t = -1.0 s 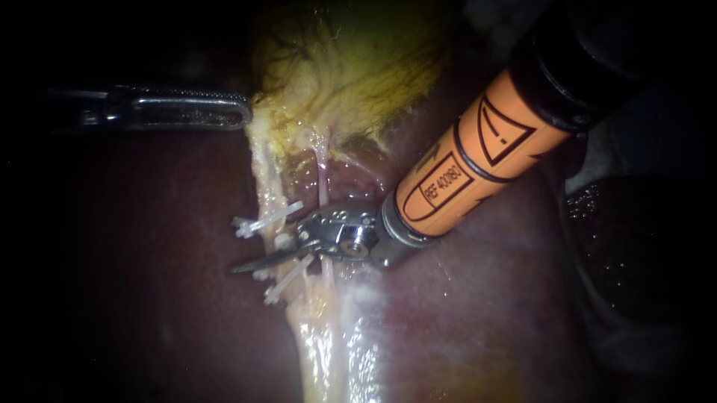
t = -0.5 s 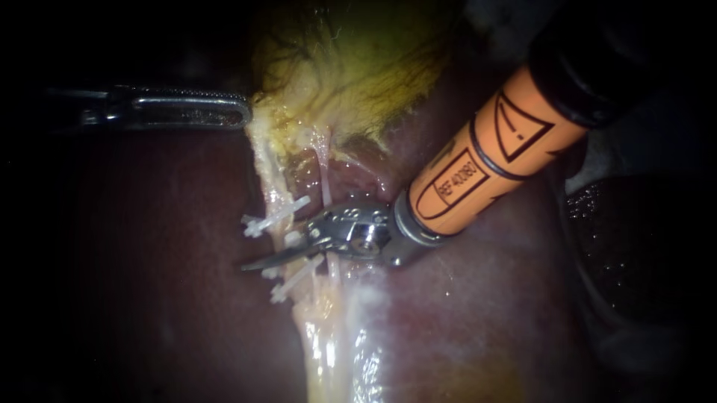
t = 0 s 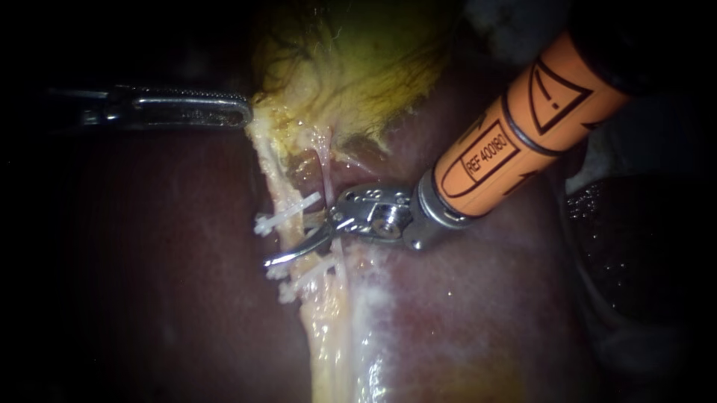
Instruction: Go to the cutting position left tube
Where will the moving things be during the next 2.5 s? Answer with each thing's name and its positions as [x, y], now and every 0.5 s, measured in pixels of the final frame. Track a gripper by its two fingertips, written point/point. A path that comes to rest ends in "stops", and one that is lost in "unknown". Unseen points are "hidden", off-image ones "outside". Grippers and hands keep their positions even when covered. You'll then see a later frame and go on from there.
right gripper: [264, 264]/[261, 242] [259, 269]/[254, 235] [266, 267]/[259, 232] [264, 270]/[254, 234] [257, 274]/[238, 237] [249, 277]/[221, 240]

